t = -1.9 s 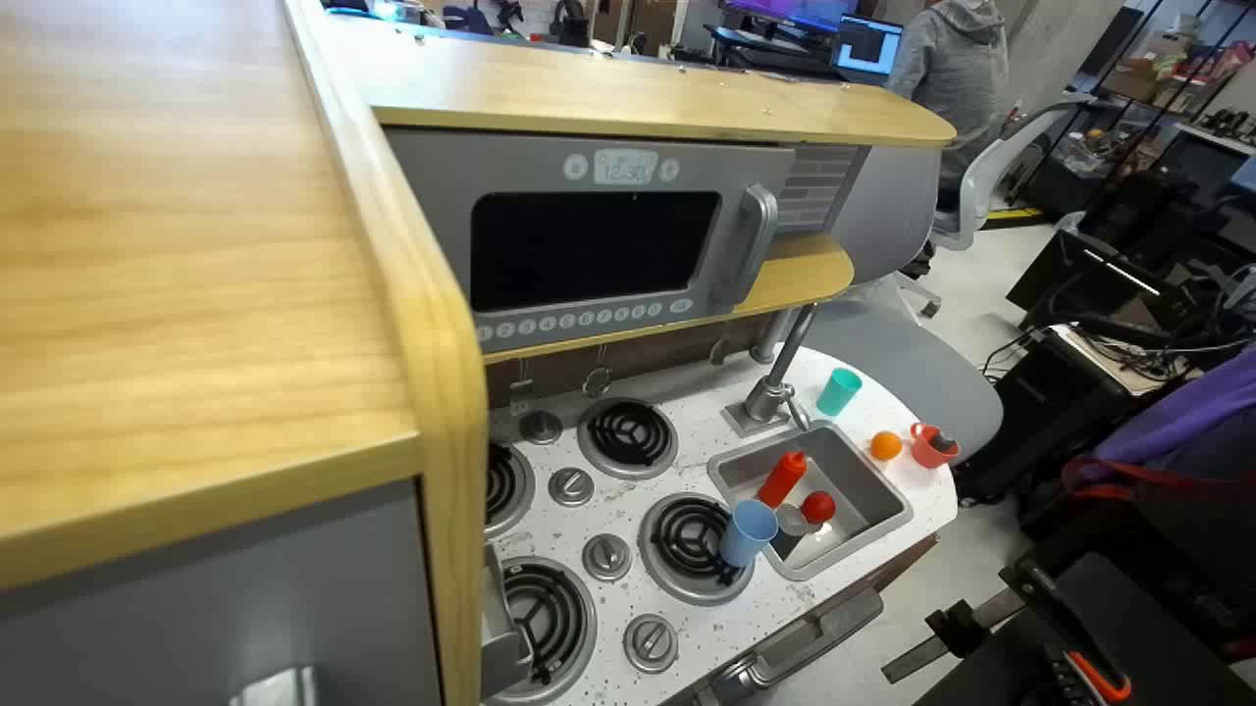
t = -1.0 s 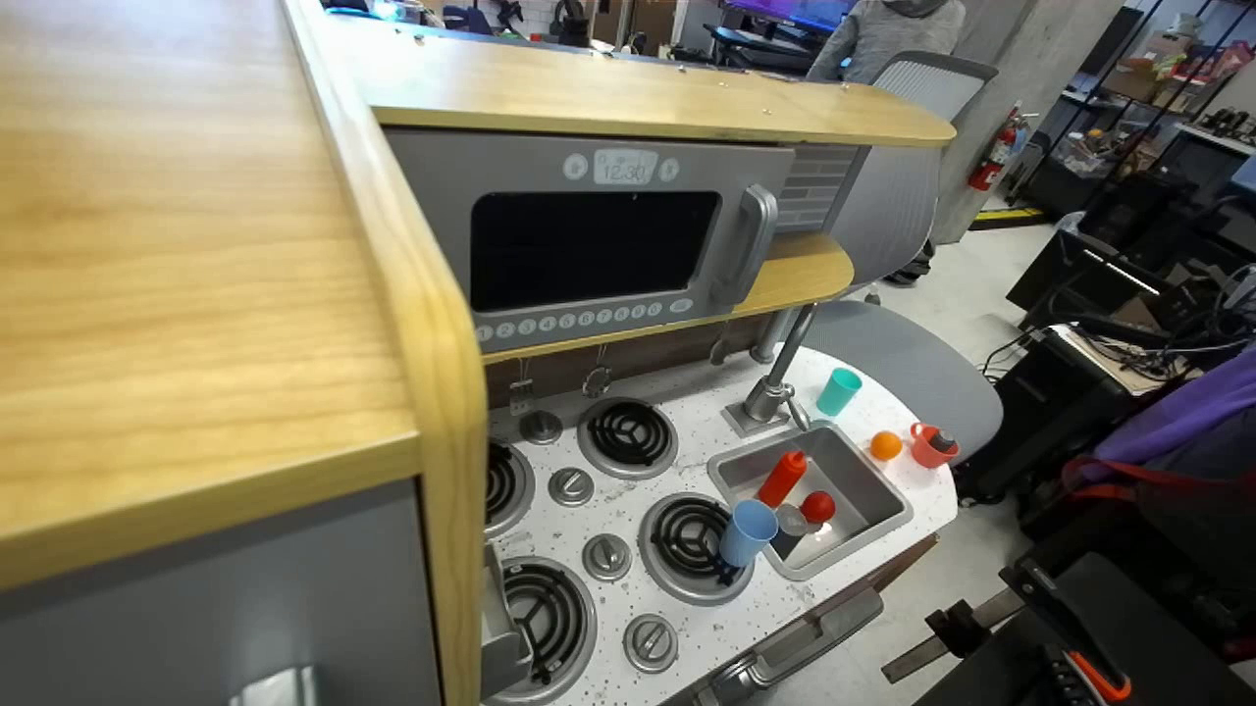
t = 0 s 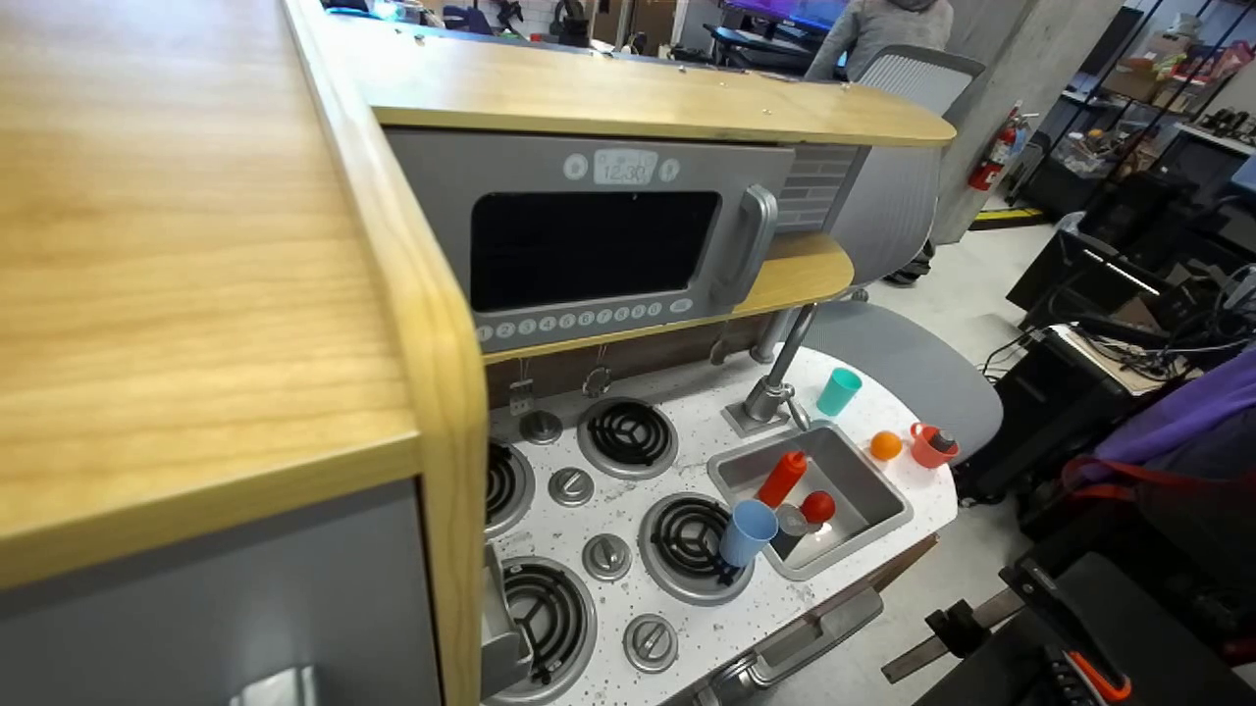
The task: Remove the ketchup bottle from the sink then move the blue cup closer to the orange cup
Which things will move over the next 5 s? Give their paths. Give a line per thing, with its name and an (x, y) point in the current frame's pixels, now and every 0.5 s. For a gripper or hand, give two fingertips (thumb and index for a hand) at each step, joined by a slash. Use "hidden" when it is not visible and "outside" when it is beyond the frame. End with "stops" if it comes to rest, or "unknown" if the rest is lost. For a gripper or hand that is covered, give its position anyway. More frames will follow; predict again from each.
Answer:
red ketchup bottle: (781, 481) (781, 481) (781, 481) (781, 481) (781, 481) (781, 481) (781, 481) (787, 477) (795, 472) (850, 467) (922, 471)
gripper: outside (1166, 315)/(1118, 314) (999, 389)/(952, 400) (924, 407)/(876, 426) (882, 418)/(838, 441) (855, 443)/(814, 471) (832, 450)/(795, 483) (813, 453)/(790, 476) (811, 447)/(796, 461) (861, 450)/(845, 463) (962, 447)/(944, 457)

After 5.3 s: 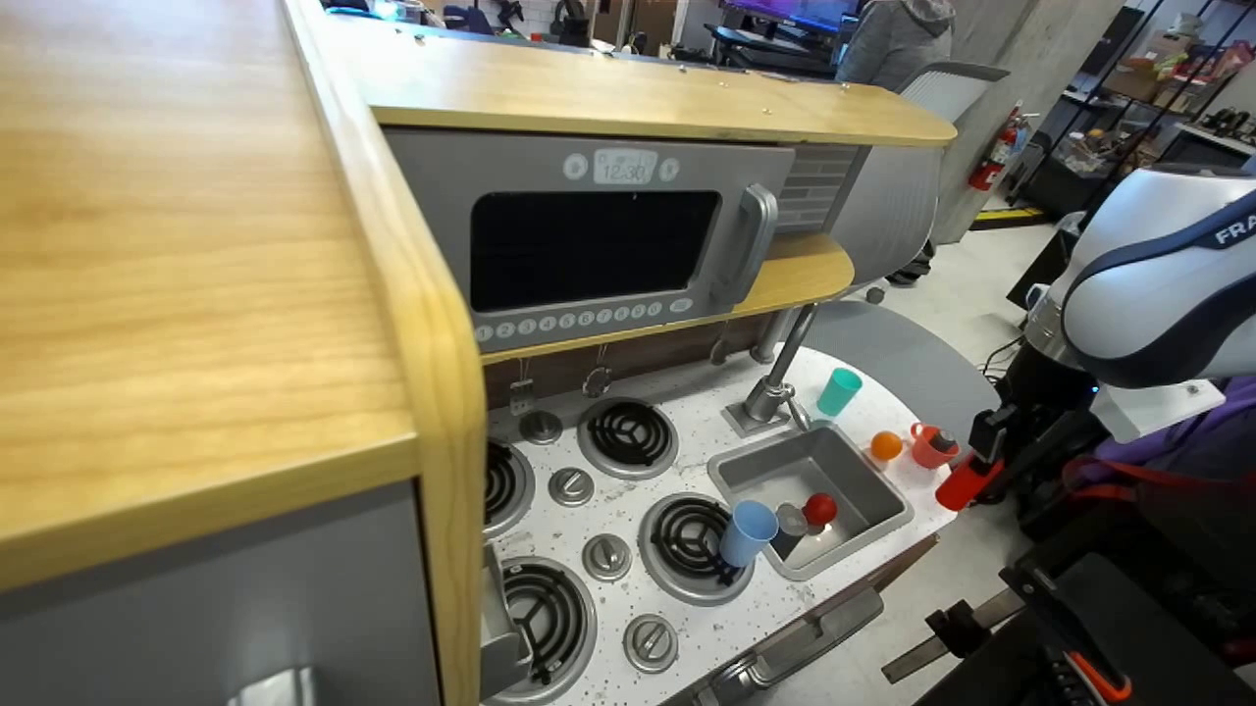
human hand: outside outside outside outside outside outside outside outside outside (1228, 434)/(1195, 452) (1201, 436)/(1164, 458)
gripper: (999, 461)/(979, 469) (996, 447)/(976, 454) (987, 442)/(967, 449) (973, 453)/(953, 461) (982, 455)/(952, 466) (993, 437)/(943, 453) (1008, 410)/(956, 413) (1015, 364)/(962, 358) (972, 364)/(921, 358) (941, 367)/(893, 361) (914, 383)/(868, 380)

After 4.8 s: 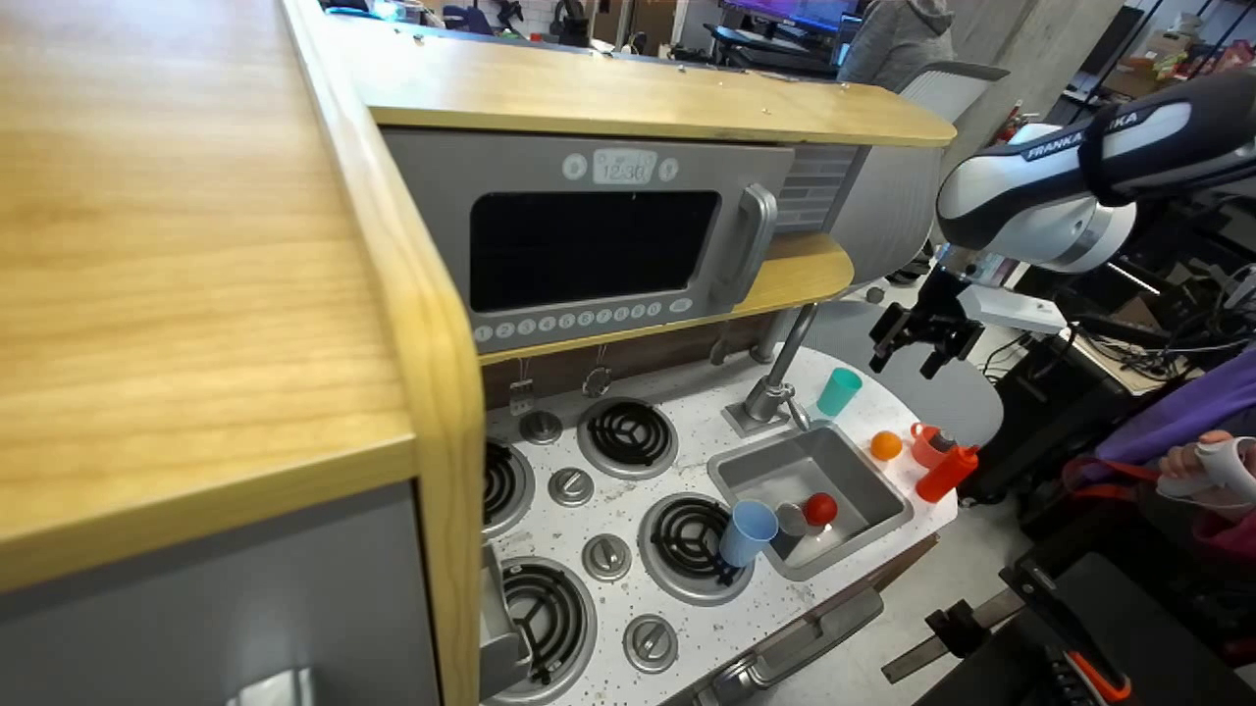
teal plastic cup: (838, 390) (838, 390) (838, 390) (838, 390) (840, 390) (846, 388) (853, 387) (875, 384) (895, 395) (894, 407) (887, 406)
human hand: (1205, 439)/(1168, 461) (1196, 431)/(1159, 453) (1187, 423)/(1151, 444) (1178, 427)/(1143, 449) (1172, 431)/(1136, 453) outside outside outside outside outside outside
gripper: (925, 376)/(878, 371) (900, 377)/(854, 376) (896, 362)/(851, 363) (899, 370)/(854, 372) (893, 374)/(848, 377) (878, 384)/(856, 386) (869, 383)/(868, 383) (892, 378)/(891, 378) (917, 392)/(916, 392) (912, 402)/(911, 402) (914, 396)/(896, 397)

